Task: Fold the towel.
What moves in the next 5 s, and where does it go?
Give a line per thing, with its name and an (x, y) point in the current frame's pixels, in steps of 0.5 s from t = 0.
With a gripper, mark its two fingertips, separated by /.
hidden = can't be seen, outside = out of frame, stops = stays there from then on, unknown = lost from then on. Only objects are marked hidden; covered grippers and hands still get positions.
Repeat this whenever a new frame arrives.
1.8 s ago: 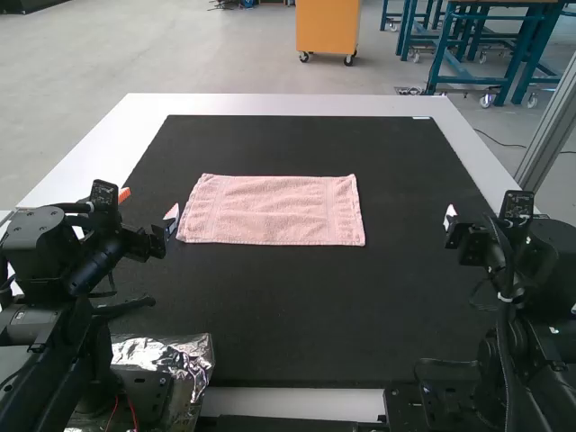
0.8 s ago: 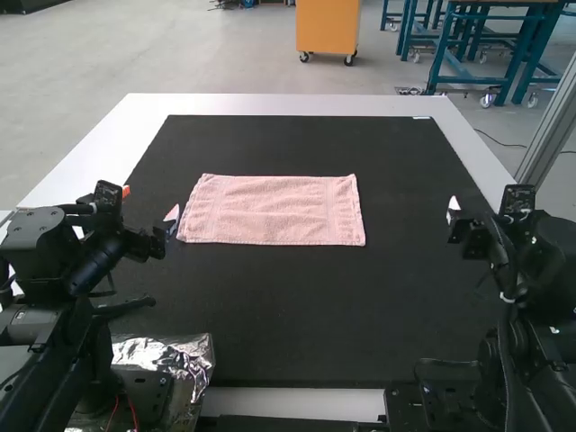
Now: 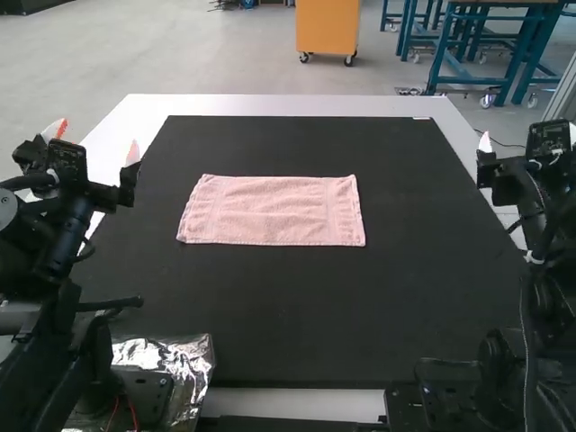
robot's left gripper: (65, 132)/(131, 148) (113, 133)/(158, 129) (147, 165)/(183, 160) (158, 180)/(191, 177) (163, 182)/(195, 182) (167, 186)/(198, 187) (181, 190)/(192, 190) (190, 189)/(191, 189) (189, 176)/(190, 176) stops
robot's right gripper: (488, 139)/(560, 122) (431, 131)/(474, 128) (362, 171)/(395, 165) (351, 183)/(381, 176) (346, 183)/(375, 177) (344, 191)/(373, 184) (355, 190)/(362, 188) (356, 186)/(356, 186) (368, 169)/(369, 169) (347, 181)/(374, 176) (335, 187)/(361, 180)

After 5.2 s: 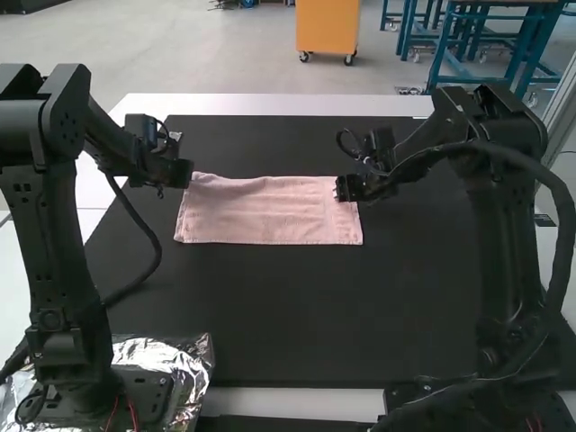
pink towel: (272, 210) (272, 210) (284, 205) (277, 208) (278, 219) (281, 223) (281, 224) (281, 224) (282, 224) (284, 219) (274, 218)
robot's left gripper: (191, 177)/(191, 177) (193, 177)/(193, 177) (193, 176)/(193, 176) (189, 171)/(190, 171) (187, 194)/(187, 194) (187, 218)/(192, 218) (175, 196)/(209, 197) (175, 193)/(208, 193) (173, 184)/(207, 184) (170, 175)/(205, 176) (141, 177)/(178, 174)
robot's right gripper: (336, 193)/(361, 187) (350, 189)/(350, 189) (364, 162)/(364, 162) (369, 181)/(369, 181) (371, 207)/(372, 207) (366, 223)/(379, 222) (357, 205)/(386, 202) (350, 216)/(379, 212) (366, 219)/(366, 219) (362, 183)/(362, 183) (302, 193)/(302, 193)

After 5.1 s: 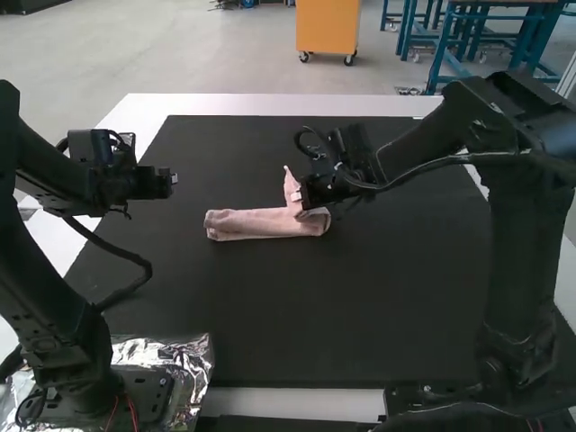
pink towel: (271, 218) (259, 218) (252, 220) stops
robot's left gripper: (134, 179)/(172, 176) (125, 188)/(164, 186) (125, 188)/(164, 186) (125, 191)/(165, 189) (125, 191)/(164, 189) (123, 189)/(163, 187) (123, 190)/(163, 188) (120, 182)/(161, 181) (133, 162)/(174, 163) (125, 114)/(172, 117) (62, 72)/(127, 80)
robot's right gripper: (293, 193)/(294, 193) (256, 198)/(256, 198) (236, 207)/(236, 207) (208, 209)/(232, 199) (198, 156)/(217, 150) (239, 176)/(239, 176) (242, 207)/(242, 207) (233, 215)/(233, 215) (249, 172)/(272, 167) (306, 14)/(345, 12) outside

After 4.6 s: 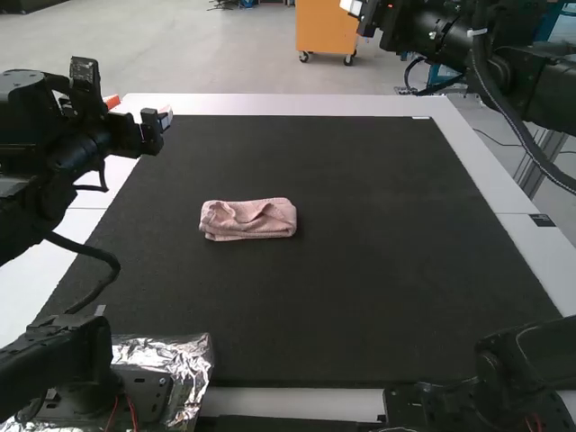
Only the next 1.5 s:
robot's left gripper: (115, 105)/(165, 109) (49, 68)/(117, 77) (18, 72)/(89, 73) (47, 120)/(116, 123)
robot's right gripper: outside outside (555, 65)/outside (488, 135)/(555, 135)

